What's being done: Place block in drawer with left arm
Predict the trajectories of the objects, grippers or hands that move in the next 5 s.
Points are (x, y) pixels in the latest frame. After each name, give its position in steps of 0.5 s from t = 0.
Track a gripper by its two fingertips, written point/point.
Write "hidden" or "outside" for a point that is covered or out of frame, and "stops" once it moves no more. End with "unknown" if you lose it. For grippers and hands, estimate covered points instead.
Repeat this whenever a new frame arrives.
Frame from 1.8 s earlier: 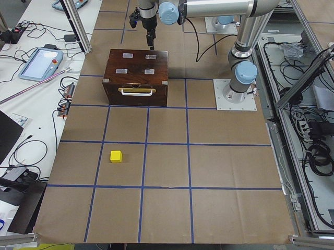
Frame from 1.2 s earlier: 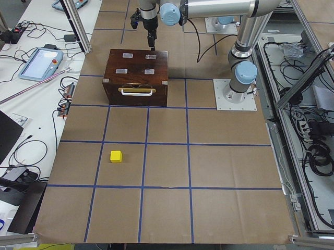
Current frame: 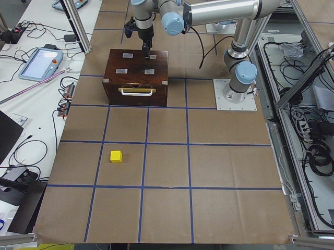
robot's left gripper: (148, 60)/(151, 48) (141, 87)/(143, 74) (139, 111)/(139, 96) (137, 109)/(138, 93) (139, 108)/(140, 92) (140, 108)/(140, 93) (140, 108)/(140, 93) (138, 107)/(138, 92) (136, 108)/(136, 93) stops

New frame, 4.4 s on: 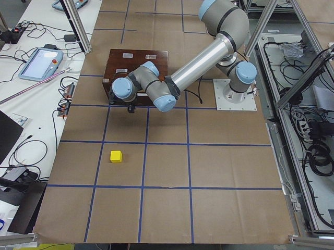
wooden drawer with white handle: (136, 80) (136, 82) (136, 83) (136, 87) (136, 91) (136, 95) (136, 98) (135, 101) (135, 103) stops
robot's left gripper: (134, 108)/(134, 93) (134, 109)/(135, 94) (135, 113)/(136, 98) (135, 118)/(136, 103) (135, 125)/(136, 109) (136, 130)/(137, 114) (136, 132)/(137, 117) (136, 136)/(137, 120) (137, 138)/(138, 122) (132, 140)/(133, 124) (120, 151)/(123, 135)

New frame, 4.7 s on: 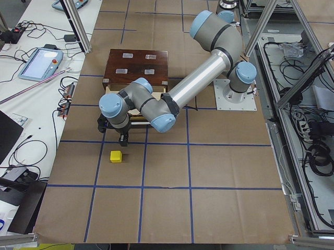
yellow block: (116, 156) (116, 156) (116, 156) (116, 156) (116, 156) (114, 155) (125, 126) (136, 100) stops
robot's left gripper: (127, 143)/(129, 127) (117, 158)/(119, 141) (115, 163)/(118, 147) (115, 165)/(117, 150) (115, 165)/(117, 152) (113, 159)/(115, 150) (122, 128)/(124, 119) (136, 106)/(136, 97) stops

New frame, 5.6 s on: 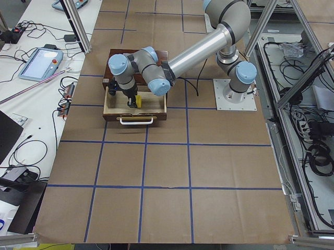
robot's left gripper: (136, 107)/(137, 99) (135, 107)/(137, 97) (134, 101)/(136, 88) (139, 78)/(141, 66) (150, 59)/(150, 48) (154, 51)/(154, 40) (158, 50)/(158, 39) (157, 50)/(158, 40) stops

